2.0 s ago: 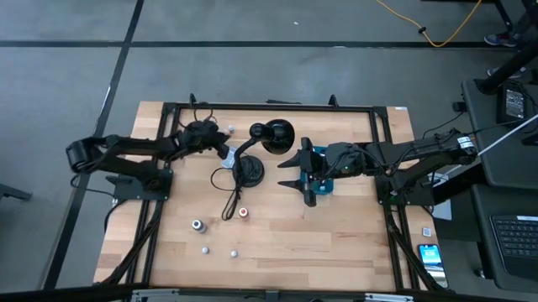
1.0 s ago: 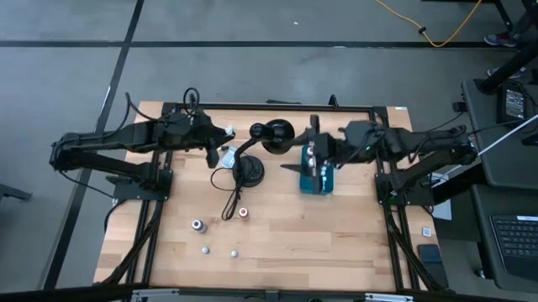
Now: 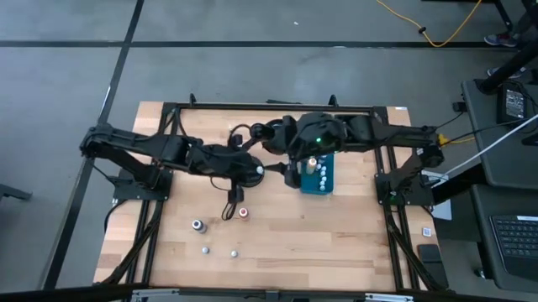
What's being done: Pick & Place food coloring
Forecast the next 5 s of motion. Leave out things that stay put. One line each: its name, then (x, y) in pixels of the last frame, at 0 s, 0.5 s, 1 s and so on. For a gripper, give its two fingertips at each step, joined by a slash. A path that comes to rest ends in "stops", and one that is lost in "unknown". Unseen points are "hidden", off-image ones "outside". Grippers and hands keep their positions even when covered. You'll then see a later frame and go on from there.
small white-capped food coloring bottle: (260, 170) (260, 170) (261, 171) (263, 171) (264, 172) hidden hidden hidden (319, 182) (317, 183) hidden
robot's left gripper: (263, 169)/(263, 173) (263, 168)/(263, 173) (262, 169)/(263, 173) (263, 169)/(263, 173) (254, 158)/(256, 171) (237, 136)/(243, 153) (225, 131)/(231, 148) stops
robot's right gripper: (264, 168)/(264, 148) (259, 186)/(259, 167) (259, 182)/(259, 168) (259, 176)/(259, 171) (265, 173)/(265, 169) (277, 166)/(278, 162) (302, 164)/(304, 161) (317, 175)/(318, 172) (316, 182)/(317, 179) (316, 184)/(317, 181) (316, 187)/(316, 184)

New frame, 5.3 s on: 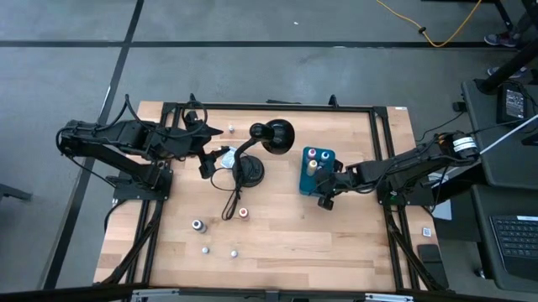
robot's left gripper: (224, 132)/(231, 148) (224, 131)/(231, 147) (209, 110)/(220, 123) (205, 103)/(217, 119) (223, 107)/(231, 120) (221, 113)/(229, 125) (217, 119)/(225, 130) (223, 126)/(230, 136) (226, 126)/(234, 138) stops
robot's right gripper: (316, 188)/(317, 183) (315, 187)/(316, 181) (308, 185)/(311, 175) (305, 191)/(306, 177) (306, 197)/(307, 183) stops

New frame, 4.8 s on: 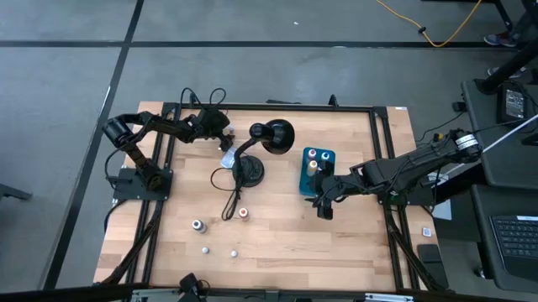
small white-capped food coloring bottle: (231, 129) (231, 129) (231, 129) (231, 129) (231, 129) (231, 129) (229, 132) (228, 135) (227, 140) (236, 155) (257, 170)
robot's left gripper: (228, 124)/(236, 135) (228, 124)/(236, 134) (229, 125)/(235, 132) (231, 127)/(234, 132) (232, 129)/(234, 132) (234, 130)/(235, 133) (235, 129)/(237, 131) (230, 129)/(232, 132) (230, 138)/(232, 142) (237, 155)/(238, 159) (259, 168)/(260, 173)
robot's right gripper: (305, 199)/(307, 185) (305, 199)/(307, 185) (305, 198)/(307, 183) (305, 196)/(307, 183) (305, 195)/(307, 184) (305, 195)/(307, 185) (305, 195)/(306, 185) (304, 193)/(305, 183) (300, 196)/(302, 179) (292, 186)/(295, 167) (290, 179)/(292, 158)

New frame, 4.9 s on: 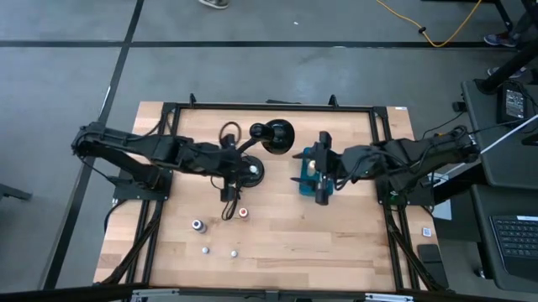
small white-capped food coloring bottle: (253, 169) (268, 176) (279, 180) (280, 177) (279, 181) (279, 180) (279, 180) (279, 180) (282, 178) (289, 175) (302, 173)
robot's left gripper: (256, 167)/(256, 172) (275, 175)/(275, 180) (282, 175)/(282, 179) (282, 176)/(282, 180) (282, 179)/(282, 184) (281, 178)/(281, 182) (281, 178)/(281, 182) (281, 174)/(281, 182) (275, 164)/(277, 179) (267, 162)/(268, 179) (245, 142)/(248, 159)
robot's right gripper: (291, 178)/(294, 158) (282, 186)/(282, 165) (282, 193)/(281, 172) (280, 187)/(282, 167) (280, 185)/(281, 170) (278, 185)/(279, 174) (278, 184)/(279, 176) (278, 182)/(278, 177) (279, 180)/(279, 175) (287, 177)/(288, 173) (301, 172)/(303, 168)

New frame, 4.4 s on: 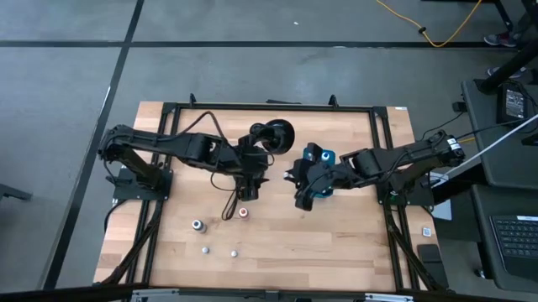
small white-capped food coloring bottle: (287, 175) (300, 173) (313, 171) (320, 171) (320, 173) (320, 175) (319, 176) (319, 177) (319, 178) hidden hidden
robot's left gripper: (268, 163)/(270, 179) (251, 146)/(254, 163) (227, 136)/(231, 153) (223, 138)/(227, 154) (223, 139)/(227, 155) (224, 139)/(227, 156) (224, 139)/(227, 156) (224, 140)/(227, 157) (224, 140)/(227, 157) (224, 141)/(227, 157) (216, 145)/(221, 159)
robot's right gripper: (285, 178)/(286, 173) (298, 174)/(299, 169) (311, 176)/(313, 172) (318, 178)/(320, 175) (318, 178)/(321, 175) (317, 176)/(320, 173) (316, 179)/(319, 176) (317, 179)/(319, 176) (316, 180)/(320, 176) (314, 179)/(319, 174) (315, 174)/(320, 168)

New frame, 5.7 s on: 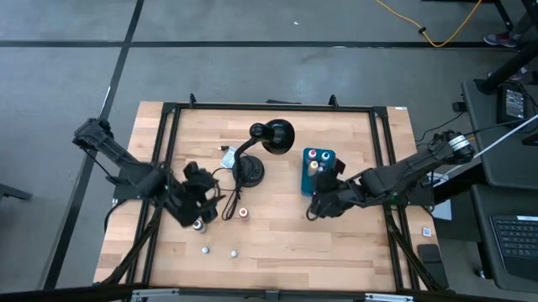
robot's left gripper: (221, 182)/(227, 196) (231, 221)/(237, 235) (234, 243)/(239, 256) (233, 252)/(238, 266) (235, 255)/(241, 268) (232, 254)/(238, 268) (225, 264)/(232, 277) (222, 263)/(230, 273) (206, 261)/(216, 270) (201, 257)/(211, 265) (202, 246)/(212, 253)
robot's right gripper: (307, 188)/(313, 176) (309, 205)/(313, 191) (311, 210)/(315, 196) stops

